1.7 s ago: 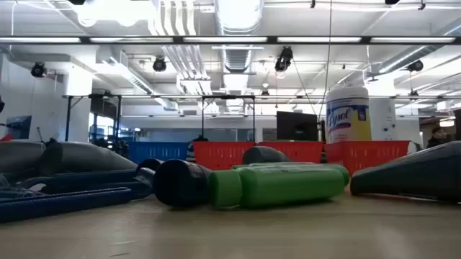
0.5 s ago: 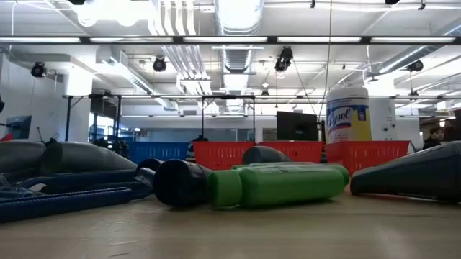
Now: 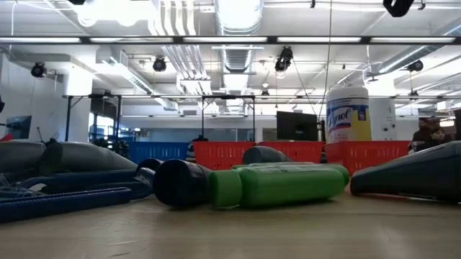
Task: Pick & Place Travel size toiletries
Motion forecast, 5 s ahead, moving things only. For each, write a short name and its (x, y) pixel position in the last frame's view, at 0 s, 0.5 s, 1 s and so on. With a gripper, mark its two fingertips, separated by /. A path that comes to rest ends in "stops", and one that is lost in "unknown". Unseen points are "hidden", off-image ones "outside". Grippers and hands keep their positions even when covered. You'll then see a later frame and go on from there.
robot's left gripper: outside outside outside outside outside outside outside outside outside stops
robot's right gripper: outside outside outside (344, 40)/(348, 55) (417, 57)/(419, 75) outside/(457, 95) outside/(453, 110) outside/(448, 128) outside/(435, 148) outside/(450, 189) outside/(460, 193)

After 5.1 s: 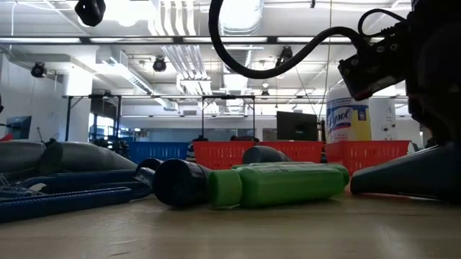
dark gray tapered bottle: (425, 173) (422, 175) (406, 159) (391, 144) (375, 129) (374, 144) (373, 159) stops
robot's left gripper: (140, 1)/outside (140, 1)/outside (140, 1)/outside outside (141, 1)/outside (141, 1)/outside outside (136, 16)/(136, 9) (93, 64)/(90, 41) (18, 85)/outside outside
robot's right gripper: outside/(460, 193) outside/(453, 203) (409, 95)/(427, 98) (359, 109)/(382, 114) (359, 140)/(382, 143) (332, 126)/(366, 131) (315, 79)/(335, 93) (323, 82)/(344, 95) (323, 74)/(346, 92) (339, 78)/(353, 93) (342, 77)/(351, 92)

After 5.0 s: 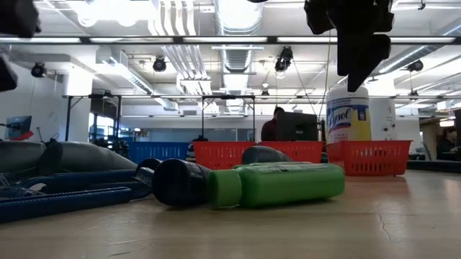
dark gray tapered bottle: (13, 160) (13, 160) (16, 160) (20, 158) (64, 69) (144, 45) (199, 31) (219, 32) (235, 41) (249, 55) (305, 83)
robot's left gripper: outside outside outside outside (64, 86)/(58, 77) (144, 55)/(142, 49) (198, 63)/(198, 57) (215, 55)/(217, 49) (217, 57)/(220, 52) (212, 62)/(216, 57) (177, 76)/(179, 70)
robot's right gripper: (342, 77)/(351, 92) (341, 78)/(349, 92) (336, 77)/(347, 92) (322, 60)/(335, 86) (268, 21)/(289, 64) outside/(250, 44) (221, 8)/(242, 52) (220, 13)/(242, 55) (222, 22)/(238, 51) (232, 39)/(245, 59) (328, 67)/(343, 71)

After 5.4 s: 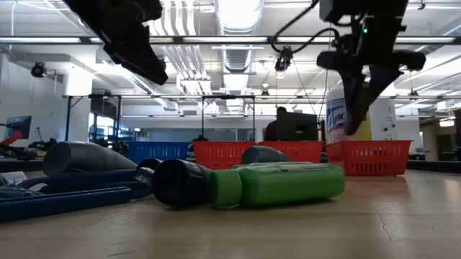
dark gray tapered bottle: (359, 109) (353, 130) (361, 158) stops
robot's left gripper: (162, 83)/(166, 80) (162, 82)/(165, 79) (161, 84)/(164, 81) (160, 84)/(164, 80) (159, 85)/(165, 79) (158, 86)/(165, 78) (155, 88)/(164, 76) (115, 120)/(125, 104) (94, 123)/(113, 108) (83, 140)/(107, 132) (114, 154)/(140, 149)
robot's right gripper: (349, 106)/(365, 104) (343, 129)/(363, 126) (328, 116)/(355, 114) (279, 41)/(294, 61) outside outside outside outside/(293, 10) outside/(295, 17) (303, 0)/(305, 28) outside/(310, 26)

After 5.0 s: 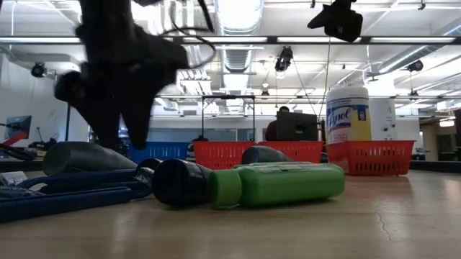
dark gray tapered bottle: (89, 161) (75, 162) (61, 162) (58, 162) (81, 160) (103, 156) (98, 161) (90, 162) (83, 162) stops
robot's left gripper: (114, 154)/(140, 149) (110, 182)/(131, 183) (109, 184)/(120, 185) (109, 181)/(119, 181) (135, 161)/(143, 160) (153, 143)/(160, 142) (132, 156)/(141, 158) (105, 136)/(109, 136) (65, 127)/(53, 123) (72, 110)/(55, 104) (71, 130)/(43, 133)
robot's right gripper: outside/(310, 26) outside/(309, 29) (309, 2)/(311, 33) (308, 4)/(310, 33) (307, 4)/(310, 36) (307, 5)/(310, 35) (307, 7)/(310, 38) (306, 6)/(310, 40) (306, 7)/(310, 41) (306, 15)/(311, 45) (308, 23)/(315, 56)

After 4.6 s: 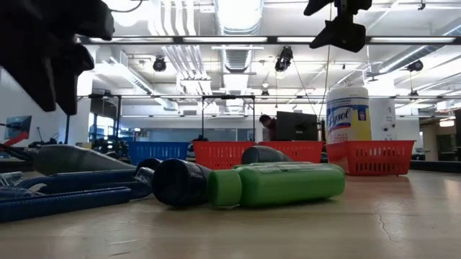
dark gray tapered bottle: (83, 162) (83, 162) (83, 162) (86, 162) (143, 88) (190, 46) (229, 12) (236, 9) (249, 20) (287, 86) (359, 145)
robot's left gripper: (71, 114)/(52, 110) (72, 133)/(44, 136) (72, 167)/(56, 171) (76, 173)/(64, 177) (134, 101)/(132, 95) (193, 52)/(194, 45) (213, 37)/(215, 28) (222, 31)/(226, 21) (222, 31)/(226, 21) (206, 50)/(208, 40) (167, 80)/(166, 78)
robot's right gripper: (306, 17)/(311, 47) (307, 23)/(315, 57) (305, 24)/(314, 57) (301, 19)/(310, 53) outside/(290, 30) outside/(255, 38) outside/(247, 32) outside/(247, 25) (242, 1)/(246, 18) (248, 19)/(252, 33) (342, 73)/(344, 75)

